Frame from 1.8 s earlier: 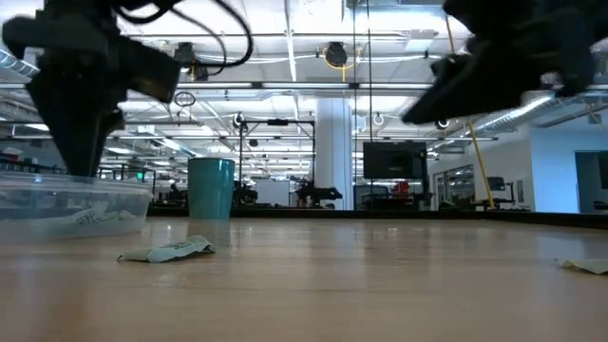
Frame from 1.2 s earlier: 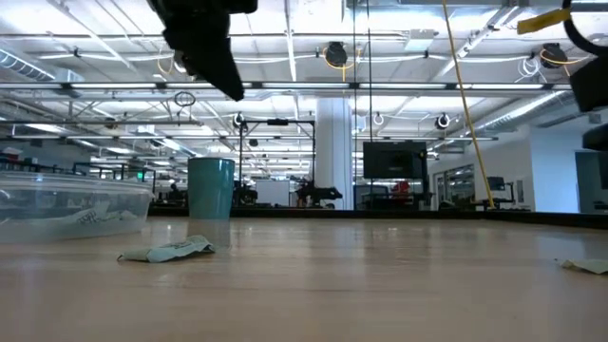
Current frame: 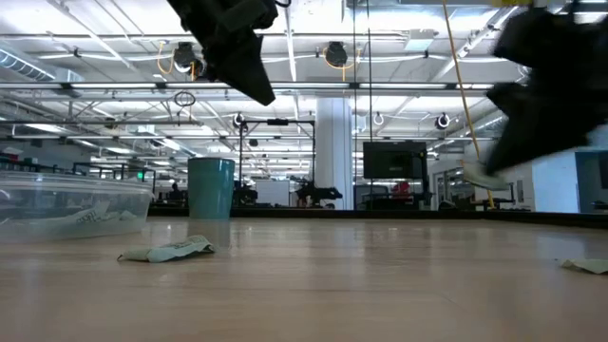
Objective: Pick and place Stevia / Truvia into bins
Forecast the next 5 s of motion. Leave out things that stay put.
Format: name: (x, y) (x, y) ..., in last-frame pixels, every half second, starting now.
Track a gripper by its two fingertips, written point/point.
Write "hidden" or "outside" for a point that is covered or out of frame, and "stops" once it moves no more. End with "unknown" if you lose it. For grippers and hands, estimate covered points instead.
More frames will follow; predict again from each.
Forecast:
pale green sweetener packet: (484, 177) (328, 104) (320, 103) (313, 102) (204, 117) (75, 165) (51, 218) stops
pale green sweetener packet: (589, 266) (589, 266) (589, 266) (589, 266) (589, 266) (589, 266) (589, 266) (571, 255) (526, 229) (437, 181) (339, 113)
robot's left gripper: (269, 103)/(273, 100) (285, 105)/(290, 100) (313, 103)/(319, 97) (317, 99)/(317, 99) (212, 110)/(212, 110) (67, 165)/(64, 162) (156, 117)/(151, 105) (210, 84)/(206, 72) (222, 92)/(219, 84) (240, 99)/(240, 94) (297, 105)/(302, 98)
robot's right gripper: (480, 161)/(479, 160) (336, 103)/(337, 103) (322, 101)/(322, 101) (317, 92)/(318, 92) (330, 101)/(333, 97) (346, 108)/(344, 106) (475, 160)/(442, 161) outside/(582, 223) outside/(578, 270) (431, 170)/(430, 169) (338, 110)/(338, 110)

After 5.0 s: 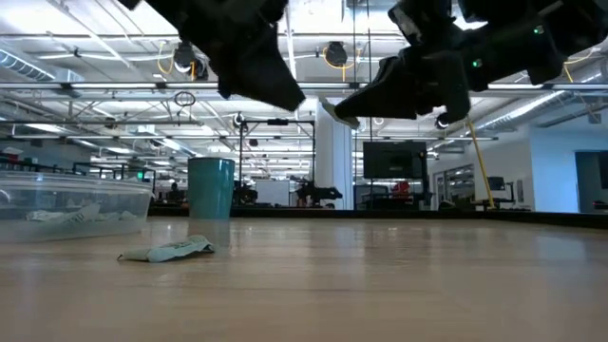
pale green sweetener packet: (339, 113) (331, 115) (250, 123) (169, 132) (93, 143) (30, 218) stops
pale green sweetener packet: (169, 250) (169, 250) (169, 250) (169, 250) (169, 250) (169, 250) (168, 250) (165, 249) (161, 248) (174, 241) (198, 230)
robot's left gripper: (297, 105)/(302, 98) (319, 112)/(333, 101) (326, 109)/(331, 103) (273, 118)/(273, 118) (98, 140)/(97, 138) (117, 147)/(118, 143) (171, 129)/(174, 126) stops
robot's right gripper: (338, 110)/(338, 110) (330, 111)/(330, 110) (328, 106)/(327, 106) (334, 120)/(332, 117) (342, 118)/(336, 117) (289, 109)/(281, 115) (215, 242)/(213, 236) (221, 247)/(221, 246) (190, 204)/(189, 200) (184, 239)/(185, 228) (218, 260)/(218, 259)

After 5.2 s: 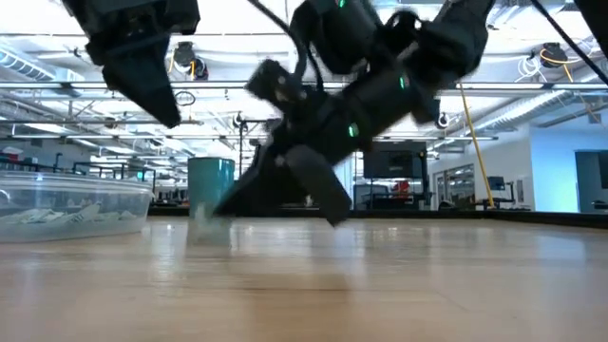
pale green sweetener packet: (208, 226) (213, 161) (218, 97) (218, 99) (215, 98) (184, 111) (122, 159) (94, 204) (88, 212) stops
robot's left gripper: (177, 125)/(180, 120) (210, 106)/(214, 99) (213, 104)/(216, 99) (215, 100)/(217, 95) (214, 100)/(214, 98) (214, 102)/(214, 102) (101, 146)/(101, 146) (105, 146)/(106, 144) (141, 75)/(144, 71) (157, 84)/(157, 75) (149, 112)/(147, 102)
robot's right gripper: (229, 207)/(229, 205) (240, 113)/(241, 112) (229, 90)/(229, 90) (229, 94)/(229, 94) (226, 89)/(226, 89) (225, 89)/(228, 90) (247, 122)/(250, 119) (256, 128)/(257, 124) (376, 55)/(374, 56) (457, 54)/(448, 63) (500, 55)/(483, 66)

